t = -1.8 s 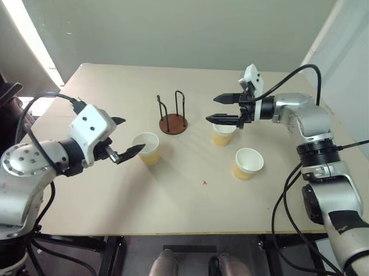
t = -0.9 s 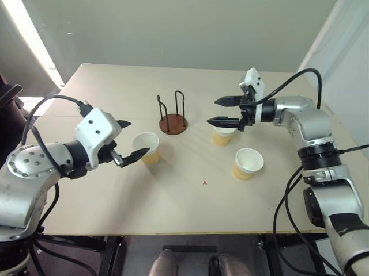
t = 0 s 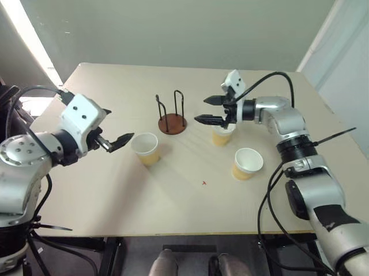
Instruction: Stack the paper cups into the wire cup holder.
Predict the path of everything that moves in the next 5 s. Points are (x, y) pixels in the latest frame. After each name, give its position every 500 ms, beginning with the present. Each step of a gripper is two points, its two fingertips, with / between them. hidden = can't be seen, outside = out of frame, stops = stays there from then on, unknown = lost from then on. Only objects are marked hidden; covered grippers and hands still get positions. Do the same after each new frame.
wire cup holder with wooden base: (172, 114) (172, 114) (172, 114) (170, 113) (161, 113) (161, 113) (167, 113) (169, 118) (176, 126) (184, 141) (193, 157)
left gripper: (112, 112)/(134, 133) (121, 117)/(141, 139) (123, 118)/(143, 141) (122, 120)/(143, 143) (122, 119)/(143, 142) (123, 121)/(143, 144) (123, 124)/(143, 148) (125, 125)/(144, 149) (127, 126)/(146, 150) (134, 134)/(149, 159) (145, 146)/(153, 175)
right gripper: (204, 101)/(194, 118) (189, 102)/(179, 118) (182, 105)/(171, 117) (174, 103)/(171, 110) (169, 102)/(169, 107) (171, 100)/(171, 104) (177, 98)/(177, 101) (178, 99)/(178, 102) (183, 105)/(182, 108) (190, 117)/(189, 120) (199, 131)/(199, 135)

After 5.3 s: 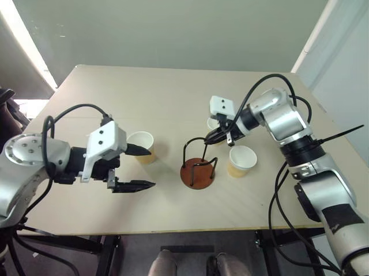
yellow paper cup: (218, 129) (218, 129) (218, 129) (218, 129) (218, 129) (218, 129) (217, 125) (216, 109) (212, 121) (204, 146) (197, 161)
left gripper: (152, 154)/(156, 184) (150, 153)/(155, 182) (150, 149)/(155, 179) (150, 142)/(156, 171) (147, 142)/(153, 170) (145, 141)/(152, 170) (144, 140)/(150, 168) (146, 134)/(152, 162) (153, 132)/(158, 160) stops
right gripper: (205, 140)/(204, 143) (207, 138)/(207, 151) (209, 123)/(209, 145) (214, 101)/(213, 124) (217, 110)/(220, 132) (219, 121)/(222, 139) (218, 125)/(218, 135) (221, 113)/(217, 122) (220, 127)/(217, 136) (208, 142)/(211, 154) (194, 140)/(204, 159)

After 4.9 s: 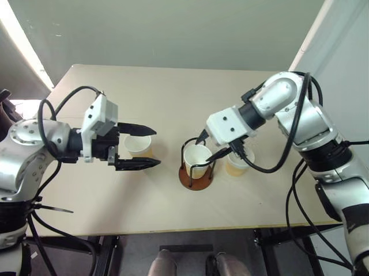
yellow paper cup: (140, 148) (140, 148) (140, 148) (140, 145) (141, 140) (169, 102) (195, 122) (205, 131) (204, 136) (202, 148) (202, 156)
left gripper: (157, 133)/(161, 162) (148, 133)/(153, 161) (142, 139)/(144, 166) (140, 143)/(142, 163) (144, 146)/(146, 150) (166, 105)/(173, 116) (188, 122)/(194, 136) (200, 131)/(205, 144) (199, 138)/(202, 149) (200, 147)/(195, 158) (212, 136)/(196, 159)
right gripper: (195, 144)/(205, 161) (189, 120)/(199, 146) (188, 103)/(197, 132) (191, 103)/(199, 132) (194, 103)/(202, 132) (209, 118)/(217, 145) (225, 119)/(229, 145) (235, 120)/(237, 147) (237, 121)/(238, 148) stops

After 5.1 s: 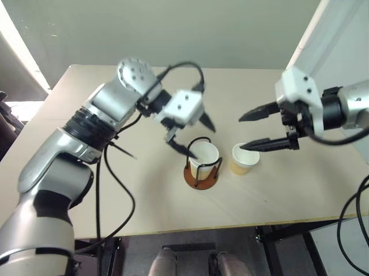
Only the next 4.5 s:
wire cup holder with wooden base: (201, 166) (198, 166) (197, 166) (195, 166) (194, 166) (193, 166) stops
yellow paper cup: (201, 162) (198, 162) (197, 162) (195, 162) (194, 162) (193, 162) stops
yellow paper cup: (202, 158) (199, 158) (197, 158) (196, 158) (194, 158) (193, 158) stops
yellow paper cup: (243, 159) (240, 158) (238, 157) (227, 146) (212, 133) (201, 133) (198, 141) (193, 154) stops
left gripper: (216, 132)/(197, 158) (189, 116)/(179, 148) (166, 116)/(163, 147) (160, 122)/(156, 153) (152, 128)/(148, 159) (150, 129)/(146, 159) (150, 125)/(147, 156) (150, 122)/(148, 154) (141, 108)/(153, 132) (84, 128)/(109, 136)
right gripper: (239, 120)/(239, 147) (238, 145)/(242, 168) (237, 152)/(243, 172) (227, 146)/(231, 161) (217, 137)/(218, 147) (208, 140)/(207, 147) (202, 144)/(205, 153) (189, 141)/(201, 160) (197, 92)/(190, 102) (274, 103)/(262, 103)

